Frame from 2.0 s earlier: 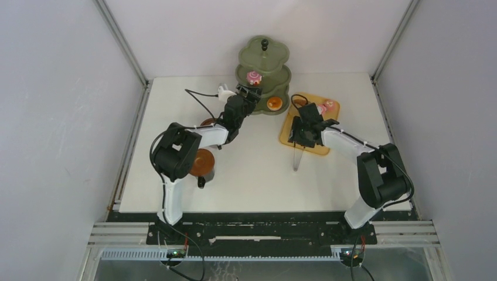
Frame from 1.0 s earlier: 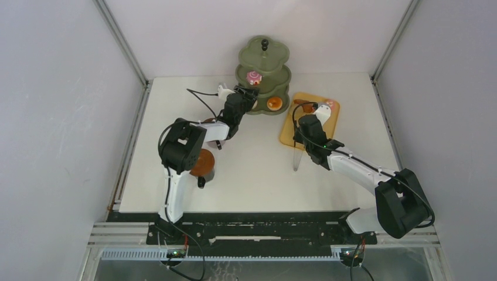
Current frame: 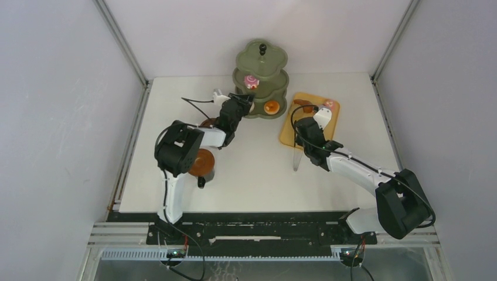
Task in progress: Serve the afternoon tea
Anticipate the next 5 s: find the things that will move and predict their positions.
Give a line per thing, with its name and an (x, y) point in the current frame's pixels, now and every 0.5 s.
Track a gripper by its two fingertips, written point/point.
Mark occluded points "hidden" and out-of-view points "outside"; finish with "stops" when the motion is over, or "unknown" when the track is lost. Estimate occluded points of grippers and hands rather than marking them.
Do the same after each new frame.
green three-tier stand: (261, 80) (253, 88) (248, 93) stops
pink and white iced cupcake: (251, 82) (244, 90) (238, 97) stops
orange glazed donut: (271, 107) (265, 115) (260, 121) stops
white donut: (247, 106) (241, 114) (236, 121) (234, 122) (234, 122) (234, 122) hidden hidden hidden (234, 122) (234, 122)
metal tongs with black tips: (298, 145) (298, 145) (298, 145) (298, 145) (299, 145) (299, 145) (299, 145) (299, 145) (300, 144) (298, 136) (296, 130)
left gripper: (242, 99)/(254, 104) (236, 108)/(247, 112) (231, 114)/(242, 117) (231, 115)/(242, 118) (231, 114)/(242, 117) (232, 113)/(243, 117) (233, 112)/(244, 117) (234, 113)/(245, 119) (234, 115)/(246, 121) (230, 118)/(241, 123) (227, 119)/(237, 124)
right gripper: (294, 141)/(307, 144) (291, 144)/(305, 147) (287, 151)/(305, 154) (287, 154)/(304, 156) (289, 155)/(304, 157) (287, 154)/(304, 157) (287, 151)/(304, 154) (288, 148)/(305, 151) (291, 146)/(307, 148) (292, 136)/(305, 139) (290, 130)/(302, 132)

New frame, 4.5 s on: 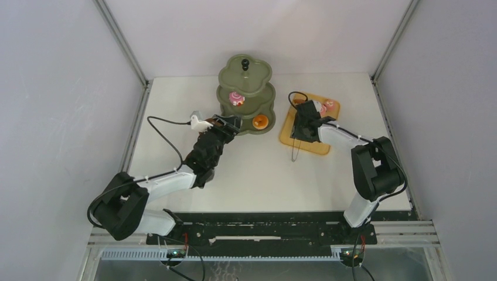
metal tongs with black tips: (297, 136) (296, 130) (295, 128) (295, 126) (296, 125) (296, 124) (292, 126) (280, 127) (271, 127) (250, 115) (235, 105)
round tan biscuit: (296, 110) hidden hidden hidden hidden hidden hidden hidden (268, 92) (246, 80) (230, 71)
left gripper: (230, 118)/(241, 123) (227, 119)/(237, 124) (226, 118)/(236, 123) (226, 118)/(236, 123) (227, 119)/(237, 123) (227, 118)/(238, 123) (224, 119)/(233, 127) (220, 122)/(226, 138) (215, 124)/(221, 146) (213, 126)/(217, 145) (212, 128)/(213, 146)
right gripper: (292, 136)/(305, 138) (290, 130)/(302, 131) (290, 128)/(302, 129) (290, 126)/(302, 127) (290, 123)/(302, 125) (291, 123)/(302, 125) (288, 126)/(298, 127) (276, 127)/(285, 128) (267, 129)/(277, 129) (247, 117)/(256, 117) (232, 108)/(241, 107)

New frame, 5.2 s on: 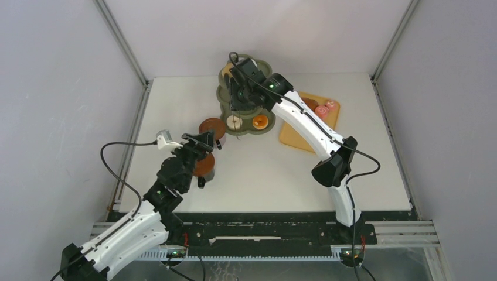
metal tongs with black tips: (234, 104) (234, 100) (235, 95) (236, 95) (236, 95) (236, 96) (236, 96) (237, 98) (238, 100) (238, 96) (238, 90)
left gripper: (211, 131)/(212, 149) (211, 133)/(210, 152) (214, 135)/(212, 153) (215, 135)/(214, 153) (217, 136)/(215, 153) (218, 136)/(217, 153) (218, 137)/(217, 154) (220, 138)/(218, 155) (223, 138)/(219, 157) stops
right gripper: (230, 107)/(239, 106) (230, 102)/(239, 101) (231, 96)/(241, 96) (231, 97)/(241, 95) (231, 97)/(242, 95) (231, 97)/(242, 96) (232, 98)/(242, 97) (232, 101)/(243, 99) (233, 102)/(244, 100) (233, 97)/(245, 96) (233, 92)/(245, 91)

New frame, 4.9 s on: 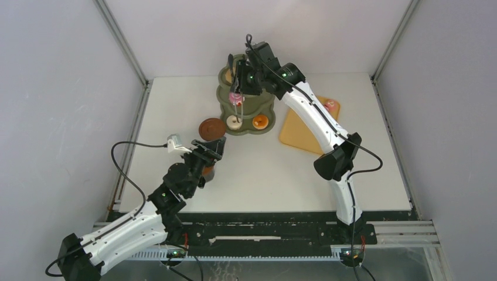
metal tongs with black tips: (237, 88) (245, 97) (288, 126) (295, 132) (296, 130) stops
right gripper: (232, 91)/(244, 90) (238, 99)/(251, 99) (281, 129)/(294, 130) (288, 133)/(301, 135) (288, 130)/(303, 132) (288, 129)/(305, 130) (283, 133)/(304, 133) (277, 134)/(303, 134) (283, 135)/(303, 135) (285, 134)/(304, 134) (288, 134)/(304, 134)

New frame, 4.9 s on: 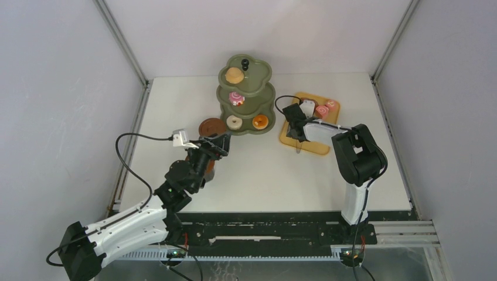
metal tongs with black tips: (297, 128) (298, 129) (304, 126) (313, 127) (318, 127) (321, 126) (320, 122) (318, 123) (316, 125) (307, 130) (291, 131)
pink swirl roll cake: (322, 112) (322, 112) (322, 112) hidden hidden hidden hidden hidden hidden (297, 108) (285, 105)
right gripper: (288, 134)/(304, 134) (289, 135)/(304, 136) (295, 133)/(310, 135) (303, 137)/(317, 137) (309, 136)/(323, 137) (311, 134)/(325, 136) (311, 129)/(325, 131) (310, 131)/(323, 132) (308, 134)/(321, 135) (301, 140)/(314, 140) (287, 142)/(299, 141)

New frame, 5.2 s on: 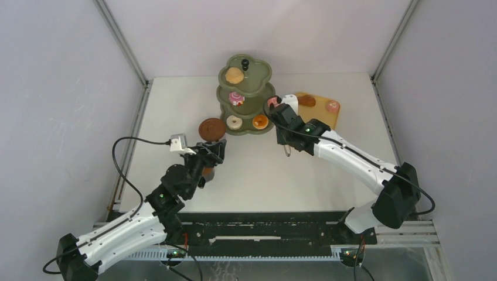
orange glazed donut: (260, 122) (260, 122) hidden hidden hidden hidden hidden hidden hidden (245, 127) (245, 127)
white donut: (234, 122) (234, 122) (234, 122) (234, 122) (234, 122) (235, 123) (235, 123) (234, 123) (230, 118) (228, 113) (228, 113)
metal tongs with black tips: (282, 129) (264, 123) (255, 119) (252, 119) (255, 121) (257, 123) (255, 127) (251, 126) (247, 121) stops
pink swirl roll cake: (274, 102) (256, 99) hidden hidden hidden hidden hidden hidden hidden hidden hidden
right gripper: (279, 140)/(290, 138) (262, 133)/(273, 130) (253, 129)/(263, 126) (249, 129)/(260, 126) (251, 130)/(262, 128) (254, 133)/(265, 130) (251, 136)/(263, 134) (246, 135)/(259, 133) (242, 131)/(255, 128) stops

